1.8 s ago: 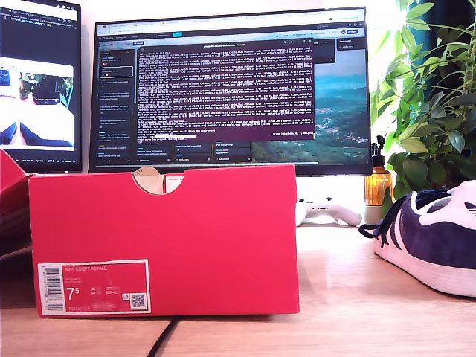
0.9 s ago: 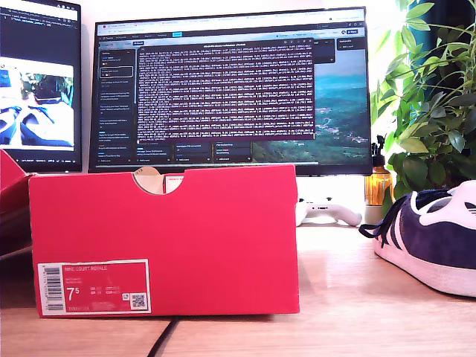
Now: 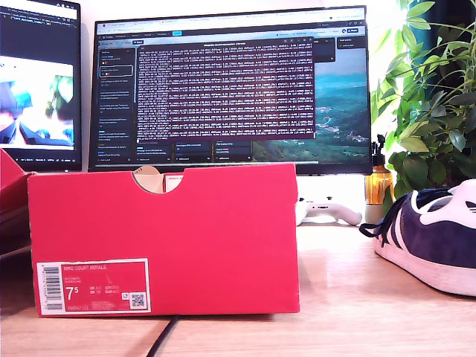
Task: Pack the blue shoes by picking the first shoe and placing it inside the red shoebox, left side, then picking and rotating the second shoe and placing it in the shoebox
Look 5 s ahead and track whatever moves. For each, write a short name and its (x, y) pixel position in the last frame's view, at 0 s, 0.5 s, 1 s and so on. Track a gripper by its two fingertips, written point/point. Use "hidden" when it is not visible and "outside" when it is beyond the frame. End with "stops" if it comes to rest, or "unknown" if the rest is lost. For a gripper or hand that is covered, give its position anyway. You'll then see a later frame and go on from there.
red shoebox: (160, 239) (160, 239) (160, 239) (159, 237) (165, 235) (166, 235) (165, 234) (165, 234) (167, 231) (168, 230) (169, 234)
blue shoe with white stripes: (431, 238) (431, 238) (431, 238) (431, 238) (431, 238) (433, 237) (425, 205) (335, 120) (251, 149) (183, 175) (177, 194)
left gripper: outside outside outside (4, 268)/(10, 259) (33, 258)/(41, 255) (36, 257)/(43, 254) (35, 257)/(42, 254) (35, 257)/(42, 254) (37, 257)/(44, 254) (39, 256)/(46, 253) (40, 254)/(47, 251)
right gripper: outside (439, 80)/(448, 87) (403, 92)/(419, 104) (399, 113)/(425, 122) (402, 199)/(431, 205) (421, 249)/(442, 233) (398, 216)/(420, 208) (300, 123)/(321, 123) (218, 140)/(238, 142) (148, 155)/(167, 161) (129, 170)/(154, 179)

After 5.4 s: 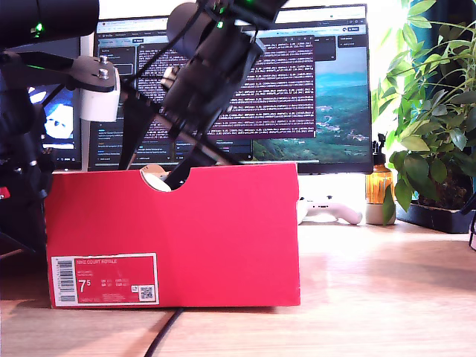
red shoebox: (168, 235) (168, 235) (168, 235) (168, 235) (170, 235) (171, 233) (169, 231) (176, 235) stops
blue shoe with white stripes: (177, 210) (177, 211) (177, 211) (177, 211) (178, 211) (179, 211) (176, 211) (170, 223) stops
right gripper: (118, 182)/(158, 193) (139, 147)/(172, 163) (182, 182)/(217, 185) (174, 218)/(206, 220) (179, 227)/(197, 223) (182, 225)/(195, 221) (185, 215)/(199, 212) (170, 209)/(192, 205) (170, 198)/(209, 193) (177, 161)/(217, 162) (229, 127)/(266, 126)

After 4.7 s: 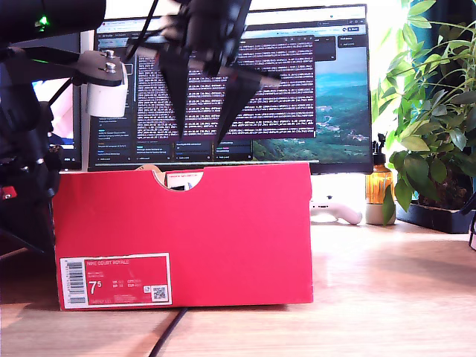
blue shoe with white stripes: (473, 227) (473, 227) (473, 227) (473, 227) (473, 227) (473, 227) (471, 227) (462, 230) (445, 214) (432, 170) (381, 107)
right gripper: (181, 139)/(217, 145) (262, 118)/(299, 113) (320, 85)/(352, 81) outside outside outside outside outside outside outside outside

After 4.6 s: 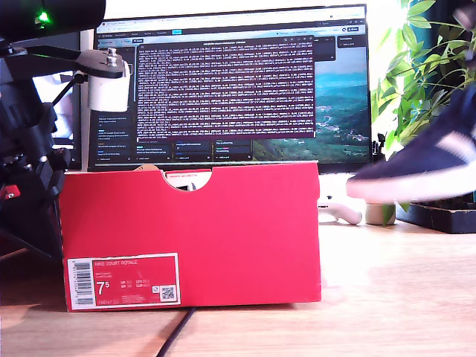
blue shoe with white stripes: (430, 160) (368, 94) (306, 28) (289, 73) (272, 118) (254, 162) hidden hidden hidden hidden hidden
left gripper: (54, 259)/(62, 257) (55, 259)/(64, 257) (57, 260)/(65, 257) (56, 261)/(65, 259) (55, 263)/(65, 260) (54, 265)/(65, 262) (55, 266)/(66, 263) (55, 267)/(66, 264) (56, 268)/(66, 265) (57, 269)/(68, 266) (57, 274)/(68, 271)
right gripper: outside outside outside outside outside (245, 145)/(253, 145) (243, 164)/(251, 164) (241, 183)/(250, 182) (239, 202)/(248, 201) (243, 133)/(250, 130) (271, 132)/(277, 131)

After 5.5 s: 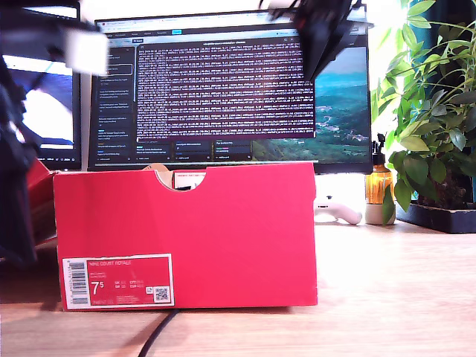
left gripper: (24, 266)/(35, 262) (15, 158)/(22, 152) (46, 94)/(53, 88) (46, 89)/(52, 82) (46, 83)/(51, 77) (34, 104)/(39, 99) (19, 132)/(24, 127) outside outside outside outside
right gripper: (306, 82)/(311, 80) (316, 78)/(321, 78) (326, 47)/(331, 46) (372, 55)/(377, 54) (417, 64)/(422, 62) outside outside outside outside outside outside

